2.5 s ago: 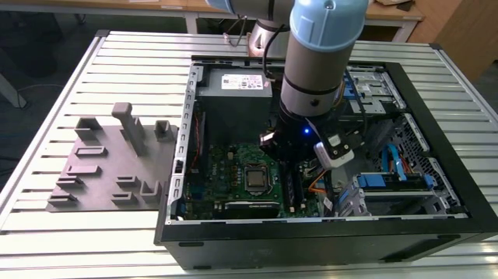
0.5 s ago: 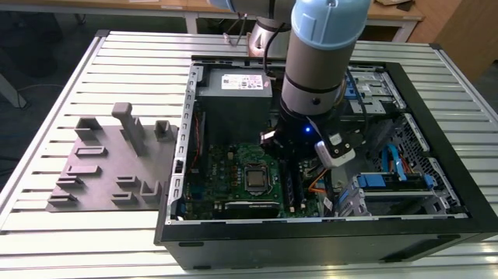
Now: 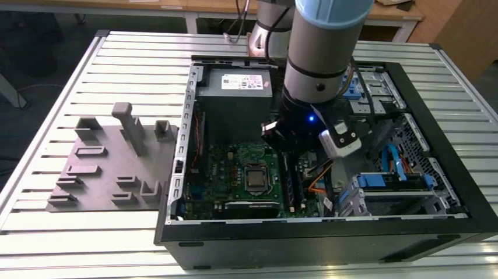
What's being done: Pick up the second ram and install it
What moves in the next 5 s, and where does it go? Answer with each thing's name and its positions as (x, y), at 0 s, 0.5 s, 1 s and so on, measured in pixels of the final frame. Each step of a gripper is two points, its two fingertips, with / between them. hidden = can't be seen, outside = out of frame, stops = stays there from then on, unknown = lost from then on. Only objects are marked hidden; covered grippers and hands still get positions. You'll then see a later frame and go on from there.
gripper: (296, 160)/(290, 160) (295, 152)/(295, 152) (296, 149)/(296, 149) (296, 149)/(296, 149) (296, 149)/(296, 149) (295, 149)/(294, 149) (293, 147)/(292, 147) (290, 146)/(290, 146) (289, 148)/(289, 148) stops

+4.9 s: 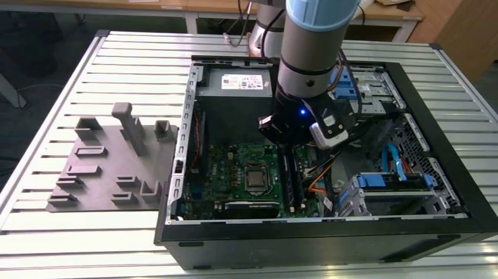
gripper: (288, 151)/(288, 151) (288, 152)/(288, 152) (288, 151)/(288, 151) (289, 150)/(289, 150) (290, 157)/(290, 157) (291, 166)/(291, 166) (292, 176)/(292, 176) (292, 180)/(292, 180) (292, 180)/(292, 180) (293, 179)/(292, 179) (295, 173)/(295, 173)

